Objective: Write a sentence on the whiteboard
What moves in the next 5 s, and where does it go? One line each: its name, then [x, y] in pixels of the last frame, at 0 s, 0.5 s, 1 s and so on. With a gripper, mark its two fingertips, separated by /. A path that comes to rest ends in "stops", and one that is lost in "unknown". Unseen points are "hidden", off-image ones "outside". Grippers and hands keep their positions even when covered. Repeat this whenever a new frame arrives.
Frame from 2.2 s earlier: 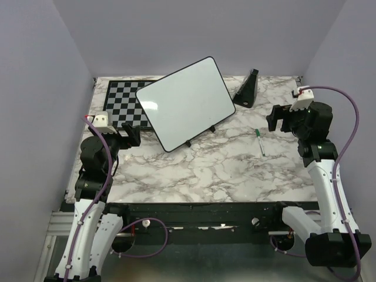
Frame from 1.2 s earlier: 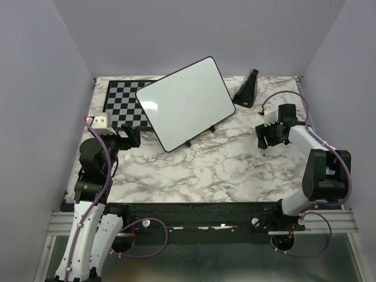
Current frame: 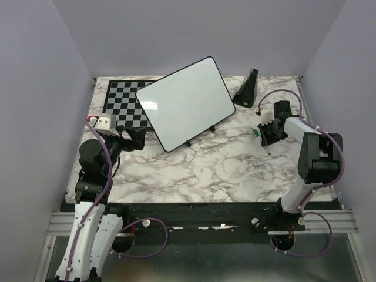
white marker pen: [263, 143] [254, 145] [243, 148] [227, 158] [223, 164] [220, 163] [207, 157] [201, 147] [205, 143] [207, 139] [209, 141]
green marker cap: [256, 133] [246, 136] [233, 141] [213, 154] [208, 162] [205, 161] [194, 159] [188, 153] [191, 149] [193, 146] [194, 147]
robot's left gripper: [126, 125]/[145, 127] [152, 128]/[166, 136] [185, 146]/[193, 155] [197, 156]/[206, 154] [206, 161]/[211, 160] [211, 162]/[211, 162] [197, 159]/[197, 159] [181, 142]/[181, 142] [190, 141]/[190, 141] [196, 147]/[196, 147] [197, 148]/[197, 148]
robot's right gripper: [263, 145]/[264, 145] [260, 148]/[261, 148] [241, 152]/[241, 152] [225, 160]/[225, 159] [222, 163]/[222, 162] [222, 164]/[222, 163] [225, 164]/[228, 142] [215, 155]/[212, 143] [211, 147]/[207, 139] [211, 147]/[207, 141] [211, 147]/[208, 143]

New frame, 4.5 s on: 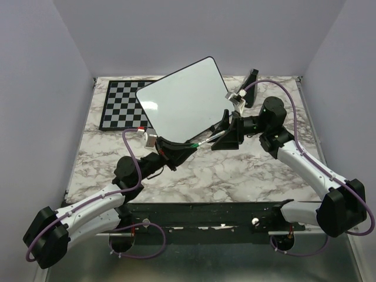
white marker pen: [207, 139] [209, 141] [210, 142] [210, 142] [210, 142] [210, 144] [211, 147] [215, 152] [217, 155] [219, 156] [217, 153]
green marker cap: [193, 146] [194, 147] [195, 147] [194, 147] [195, 148] [195, 150] [197, 153] [201, 158] [204, 161] stops
robot's left gripper: [196, 147]/[196, 147] [197, 148]/[197, 148] [197, 148]/[197, 148] [197, 148]/[197, 148] [197, 148]/[197, 148] [197, 149]/[197, 149] [188, 146]/[196, 161] [192, 149]/[201, 166] [203, 157]/[207, 168] [207, 166]/[207, 166] [206, 163]/[206, 163]
robot's right gripper: [211, 147]/[207, 141] [211, 147]/[208, 143] [211, 145]/[206, 139] [210, 144]/[207, 141] [209, 144]/[207, 142] [208, 143]/[208, 143] [210, 142]/[209, 142] [215, 152]/[215, 151] [216, 155]/[216, 154] [216, 156]/[216, 155] [215, 158]/[211, 151]

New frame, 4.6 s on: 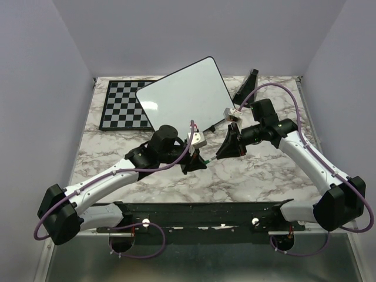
white marker pen: [219, 156] [217, 152] [215, 149] [213, 145] [213, 145] [213, 145] [229, 133] [249, 119] stops
green marker cap: [205, 163] [205, 161] [204, 159] [204, 157] [205, 156] [205, 157] [200, 163] [197, 169] hidden hidden hidden
robot's left gripper: [207, 166]/[207, 166] [206, 162]/[206, 162] [207, 159]/[207, 159] [207, 160]/[207, 160] [208, 160]/[208, 160] [207, 160]/[207, 160] [203, 167]/[203, 167] [201, 180]/[201, 180] [184, 174]/[184, 174] [167, 171]/[167, 171] [161, 169]/[162, 169]
robot's right gripper: [216, 156]/[216, 155] [214, 157]/[210, 150] [210, 152]/[207, 146] [209, 148]/[208, 146] [208, 148]/[208, 147] [208, 148]/[208, 147] [222, 133]/[222, 132] [244, 116]/[245, 115] [247, 117]/[248, 117] stops

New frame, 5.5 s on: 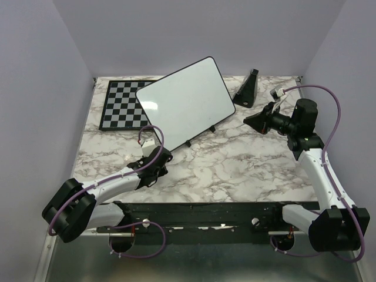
white marker pen: [251, 120] [252, 120] [247, 130] [243, 139] stops
robot's left gripper: [159, 169]/[164, 167] [153, 163]/[169, 159] [142, 136]/[158, 135] [149, 131]/[162, 133] [138, 117]/[149, 117] [145, 109]/[150, 109] [147, 106]/[151, 106] [147, 103]/[151, 103] [147, 95]/[151, 95] [150, 103]/[154, 103] [155, 114]/[158, 113]
robot's right gripper: [245, 119]/[246, 119] [245, 120]/[245, 120] [239, 132]/[239, 131] [238, 138]/[238, 137] stops

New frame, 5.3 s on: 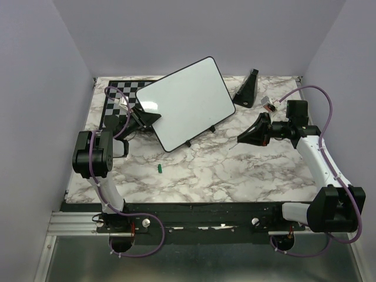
white marker pen: [242, 140] [242, 140] [242, 140] [242, 139] [246, 138] [249, 140] [239, 139] [222, 136] stops
black-framed whiteboard: [186, 104] [186, 104] [185, 102] [185, 98] [191, 100] [206, 144] [209, 152] [217, 159] [219, 161] [221, 162] [222, 163]
robot's left gripper: [158, 115]/[159, 114] [161, 115]/[161, 115] [161, 111]/[161, 111] [160, 107]/[160, 107] [166, 109]/[166, 109] [181, 149]/[181, 149] [183, 156]/[183, 156] [192, 162]/[192, 162] [197, 163]/[197, 163] [195, 165]/[195, 165] [195, 165]/[195, 165]
robot's right gripper: [238, 139]/[238, 138] [238, 139]/[238, 138] [238, 139]/[238, 138] [238, 138]/[238, 137] [242, 137]/[242, 135] [246, 140]/[246, 138] [233, 138]/[233, 137] [213, 136]/[214, 135] [213, 135]/[214, 134] [215, 133]/[216, 132] [216, 133]/[217, 132]

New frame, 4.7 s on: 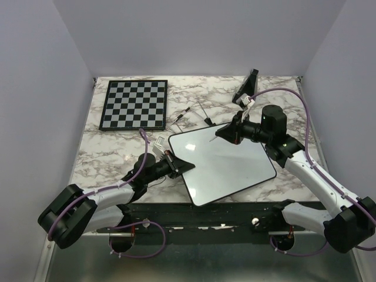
white marker pen: [223, 133] [221, 135] [220, 137] [220, 138] [220, 140] [220, 142] [220, 143] [220, 143] [220, 144] [219, 138] [214, 136]
robot's right gripper: [216, 132]/[217, 131] [215, 134]/[216, 133] [214, 137]/[215, 136] [214, 138]/[214, 137] [213, 142]/[214, 141] [214, 144]/[214, 142] [213, 145]/[214, 143] [213, 145]/[214, 144] [213, 146]/[213, 144] [212, 140]/[212, 139] [207, 136]/[208, 135]

